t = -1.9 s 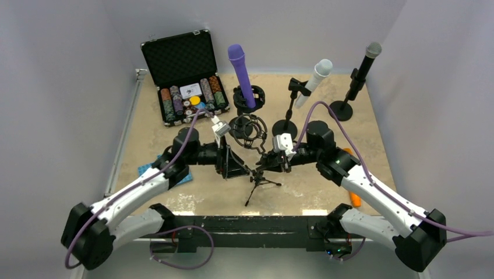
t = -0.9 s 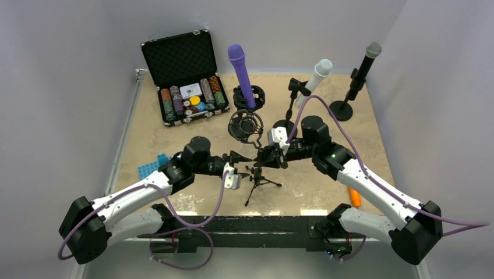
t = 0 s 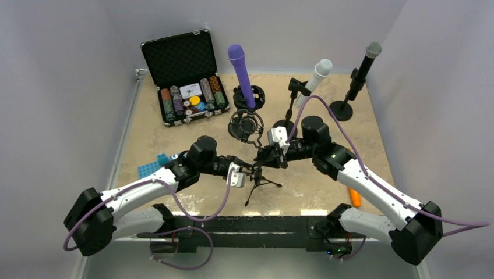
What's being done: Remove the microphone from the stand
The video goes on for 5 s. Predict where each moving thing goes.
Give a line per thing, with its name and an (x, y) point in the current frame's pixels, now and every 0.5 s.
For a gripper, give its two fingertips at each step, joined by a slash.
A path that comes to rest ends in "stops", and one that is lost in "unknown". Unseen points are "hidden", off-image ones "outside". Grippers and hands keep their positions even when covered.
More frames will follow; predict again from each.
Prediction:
robot's left gripper: (254, 167)/(253, 172) (252, 172)/(253, 176) (255, 173)/(256, 173) (260, 165)/(261, 158) (255, 163)/(256, 158) (238, 170)/(245, 176) (228, 162)/(238, 174) (236, 156)/(240, 176) (233, 148)/(237, 172) (228, 147)/(233, 171) (225, 143)/(232, 166)
robot's right gripper: (254, 163)/(254, 161) (255, 166)/(255, 164) (256, 167)/(256, 165) (256, 163)/(256, 161) (254, 162)/(254, 159) (253, 160)/(253, 157) (251, 160)/(251, 157) (251, 164)/(251, 162) (261, 176)/(262, 162) (269, 173)/(273, 156) (277, 164)/(280, 146)

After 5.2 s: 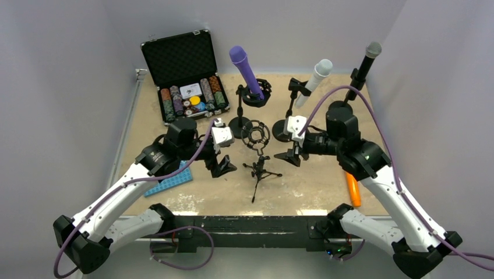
robot's left gripper: (230, 146)/(237, 167) (245, 153)/(249, 168) (251, 153)/(253, 166) (253, 158)/(254, 169) (254, 161)/(255, 170) (253, 162)/(254, 167) (250, 160)/(249, 164) (245, 160)/(242, 172) (241, 161)/(246, 177) (247, 159)/(252, 171) (251, 158)/(254, 167)
robot's right gripper: (274, 154)/(277, 136) (263, 146)/(266, 130) (266, 147)/(268, 133) (265, 148)/(267, 133) (265, 151)/(267, 137) (265, 153)/(267, 140) (265, 160)/(268, 147) (265, 159)/(268, 146) (267, 160)/(270, 147) stops

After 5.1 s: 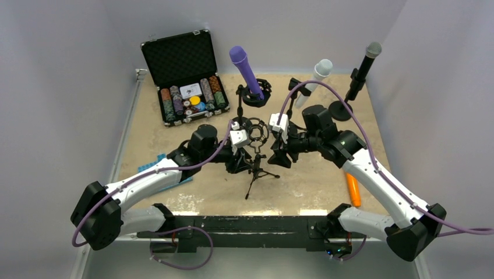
black tripod stand with shock mount: (258, 155) (258, 155) (258, 154) (257, 153) (256, 153) (257, 153) (276, 149) (306, 150) (314, 147) (322, 144) (326, 142)
robot's left gripper: (251, 158)/(254, 166) (252, 160)/(253, 165) (251, 157)/(251, 162) (232, 159)/(233, 184) (218, 163)/(223, 187) (218, 162)/(223, 185) (220, 160)/(225, 184) (222, 160)/(226, 183) (223, 159)/(227, 182) (223, 159)/(227, 182) (224, 155)/(229, 179)
robot's right gripper: (268, 161)/(271, 148) (268, 161)/(271, 148) (268, 161)/(271, 148) (268, 156)/(273, 141) (257, 165)/(266, 154) (253, 159)/(258, 155) (275, 161)/(279, 154) (306, 163)/(311, 156) (317, 151)/(323, 147) (325, 145)/(332, 142) (325, 137)/(346, 132)

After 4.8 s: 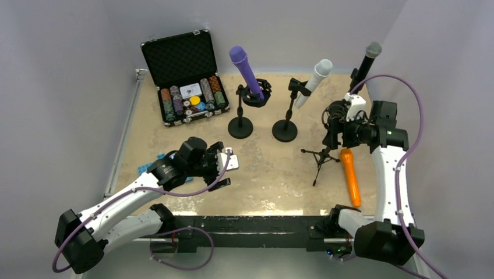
purple microphone: (246, 72) (246, 72) (246, 72) (246, 72) (246, 72) (246, 72) (246, 71) (247, 68) (265, 71) (316, 86) (367, 101)
robot's left gripper: (223, 158)/(228, 181) (230, 128)/(241, 151) (227, 115)/(243, 133) (218, 122)/(233, 140) (221, 121)/(235, 136) (225, 114)/(240, 128) (228, 107)/(244, 122) (228, 107)/(243, 121) (230, 108)/(245, 123) (229, 111)/(244, 126) (227, 116)/(243, 130)
robot's right gripper: (323, 142)/(342, 137) (329, 129)/(352, 122) (311, 112)/(329, 87) (251, 91)/(265, 67) (233, 77)/(247, 58) (236, 73)/(243, 63) (236, 77)/(245, 66) (238, 73)/(244, 66) (237, 69)/(243, 61) (282, 54)/(290, 46) (356, 91)/(369, 88)

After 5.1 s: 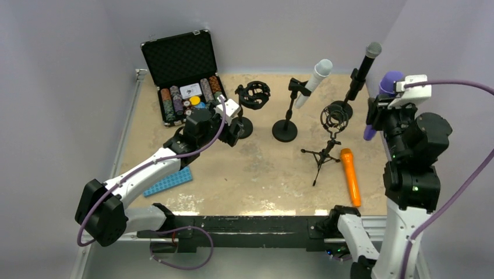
purple microphone: (382, 105) (383, 139) (369, 159) (366, 166) (363, 171) stops
robot's left gripper: (227, 117)/(243, 130) (225, 122)/(240, 136) (224, 127)/(238, 142) (223, 142)/(234, 160) (223, 144)/(234, 163) (223, 144)/(234, 162) (220, 126)/(235, 142) (231, 110)/(244, 124) (238, 104)/(249, 114) (243, 105)/(247, 109) (242, 109)/(246, 113)
robot's right gripper: (372, 97)/(385, 96) (375, 138)/(385, 137) (360, 162)/(368, 161) (359, 166)/(366, 166) (355, 169)/(364, 169) (354, 168)/(370, 168) (358, 156)/(380, 155) (347, 135)/(375, 130) (345, 130)/(374, 127) (346, 129)/(374, 127) (347, 126)/(374, 124)

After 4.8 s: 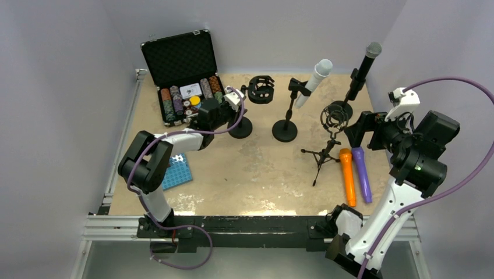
black round-base stand with shock mount: (251, 106) (251, 122) (256, 148) (257, 155) stops
robot's left gripper: (243, 106)/(247, 110) (245, 123)/(248, 127) (250, 149)/(252, 154) (251, 155)/(252, 160) (242, 144)/(248, 159) (222, 145)/(229, 163) (233, 123)/(237, 139) (245, 131)/(247, 145) (245, 131)/(247, 150) (248, 130)/(250, 152) (250, 139)/(250, 148)
robot's right gripper: (347, 128)/(374, 126) (356, 110)/(385, 106) (357, 96)/(388, 86) (337, 110)/(361, 90) (309, 116)/(323, 88) (283, 134)/(285, 108) (277, 144)/(275, 120) (277, 157)/(273, 136) (273, 156)/(271, 138) (273, 155)/(271, 138) (271, 153)/(270, 141)

